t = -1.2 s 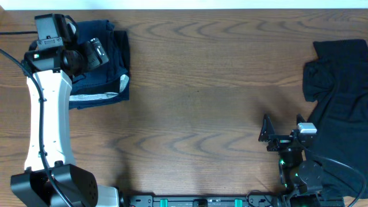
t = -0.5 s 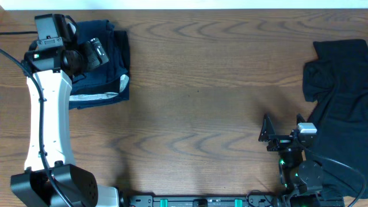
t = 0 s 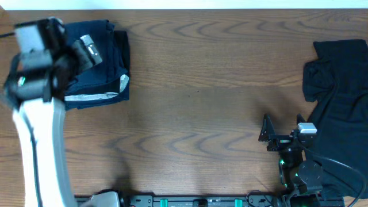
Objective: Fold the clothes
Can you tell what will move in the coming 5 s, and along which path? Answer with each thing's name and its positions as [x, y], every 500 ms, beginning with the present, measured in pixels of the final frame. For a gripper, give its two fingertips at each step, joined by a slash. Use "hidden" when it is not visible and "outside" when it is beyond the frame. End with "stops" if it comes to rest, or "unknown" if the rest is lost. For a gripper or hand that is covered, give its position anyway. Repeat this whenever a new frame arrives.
robot's left gripper: [62, 60]/[93, 46] [29, 96]/[72, 82] [71, 149]/[105, 137] [87, 132]/[117, 125] [92, 116]/[121, 112] [102, 116]/[130, 114] [104, 115]/[135, 117] stops

